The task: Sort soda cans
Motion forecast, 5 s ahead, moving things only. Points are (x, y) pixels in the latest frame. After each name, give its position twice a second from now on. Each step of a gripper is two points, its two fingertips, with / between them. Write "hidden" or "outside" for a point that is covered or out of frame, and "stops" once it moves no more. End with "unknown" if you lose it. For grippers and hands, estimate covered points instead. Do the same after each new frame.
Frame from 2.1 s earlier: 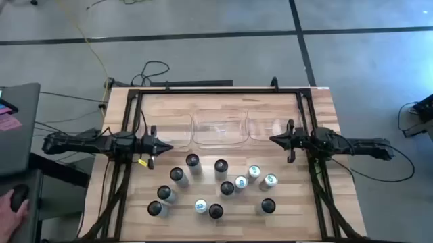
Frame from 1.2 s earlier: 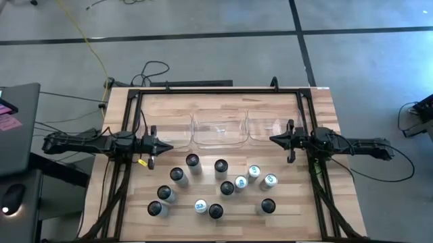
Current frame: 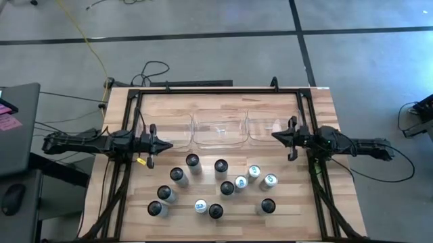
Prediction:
robot's left gripper: (173, 146)/(173, 146) (173, 146)/(173, 146) (173, 146)/(173, 146) (173, 139)/(173, 141) (172, 133)/(173, 138) (170, 129)/(170, 140) (184, 139)/(183, 151) (188, 145)/(187, 158) (194, 148)/(193, 162) (195, 150)/(195, 167) (194, 152)/(194, 169)
robot's right gripper: (272, 135)/(272, 133) (273, 131)/(273, 130) (268, 131)/(268, 130) (273, 115)/(273, 114) (268, 117)/(268, 116) (262, 122)/(265, 113) (264, 120)/(266, 112) (258, 127)/(260, 118) stops

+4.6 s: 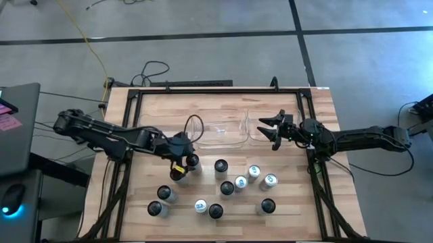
tall grey can with black top: (194, 165) (194, 162) (194, 159) (193, 154) (186, 135) (181, 123) stops
robot's left gripper: (195, 151)/(195, 169) (194, 152)/(194, 169) (196, 154)/(196, 167) (195, 145)/(196, 157) (184, 120)/(187, 133) (180, 113)/(184, 124) (181, 114)/(185, 123) (181, 110)/(187, 122) (170, 108)/(176, 121) (173, 140)/(169, 156) (181, 160)/(175, 177)

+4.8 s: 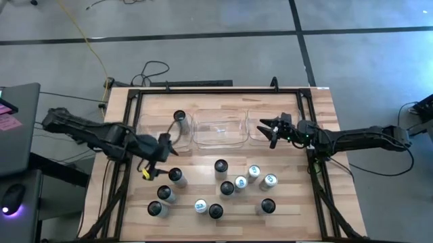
tall grey can with black top: (178, 178) (178, 178) (178, 178) (178, 178) (179, 174) (175, 157) (172, 140) (173, 137) (176, 136) (178, 135) (180, 135)
robot's left gripper: (178, 155)/(172, 173) (181, 164)/(175, 181) (181, 166)/(175, 182) (180, 166)/(175, 183) (180, 165)/(177, 177) (176, 154)/(174, 166) (170, 132)/(171, 146) (172, 124)/(173, 136) (177, 132)/(179, 144) (179, 128)/(182, 140) (179, 126)/(183, 141)

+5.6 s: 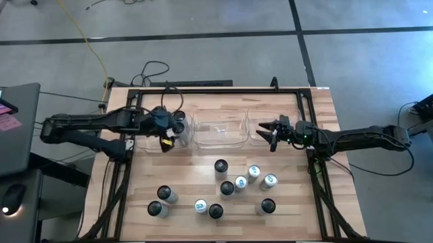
tall grey can with black top: (221, 170) (221, 170) (221, 170) (221, 170) (221, 170) (221, 170) (221, 170) (215, 160) (205, 145) (175, 121) (163, 117)
robot's left gripper: (175, 122)/(179, 137) (168, 130)/(169, 146) (180, 137)/(180, 153) (208, 147)/(204, 164) (222, 154)/(216, 170) (225, 157)/(218, 173) (227, 159)/(220, 175) (225, 160)/(220, 171) (205, 132)/(206, 145) (166, 105)/(171, 117) (157, 107)/(164, 117)

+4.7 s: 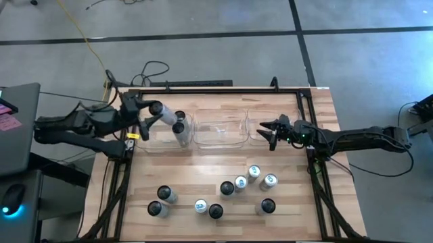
tall grey can with black top: (163, 113) (163, 119) (162, 122) (163, 122) (166, 123) stops
robot's left gripper: (157, 102)/(163, 114) (158, 109)/(165, 119) (157, 112)/(165, 120) (158, 111)/(165, 119) (164, 113)/(171, 120) (163, 112)/(172, 121) (160, 115)/(168, 127) (172, 128)/(173, 144) (192, 138)/(192, 156) (195, 142)/(194, 160) (195, 141)/(195, 159)
robot's right gripper: (256, 130)/(260, 124) (256, 130)/(260, 124) (256, 130)/(260, 124) (256, 129)/(260, 123) (256, 129)/(260, 123) (256, 129)/(260, 123) (256, 129)/(260, 123) (256, 130)/(259, 123) (257, 150)/(254, 140) (264, 164)/(261, 154) (248, 162)/(247, 151)

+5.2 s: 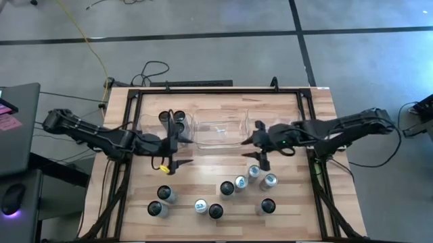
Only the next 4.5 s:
tall grey can with black top: (227, 190) (227, 190) (227, 190) (227, 190) (227, 189) (223, 185) (219, 184) (214, 178) (204, 158) (203, 135)
robot's left gripper: (193, 143)/(193, 160) (189, 147)/(190, 164) (189, 147)/(190, 164) (189, 146)/(191, 163) (188, 146)/(189, 163) (189, 143)/(191, 160) (189, 144)/(190, 160) (185, 144)/(186, 161) (171, 136)/(173, 153) (172, 138)/(174, 155)
robot's right gripper: (242, 157)/(241, 146) (236, 173)/(233, 162) (235, 186)/(231, 175) (234, 194)/(228, 175) (229, 193)/(224, 175) (229, 193)/(225, 182) (230, 193)/(224, 183) (216, 179)/(210, 168) (207, 161)/(202, 149) (206, 138)/(204, 127)

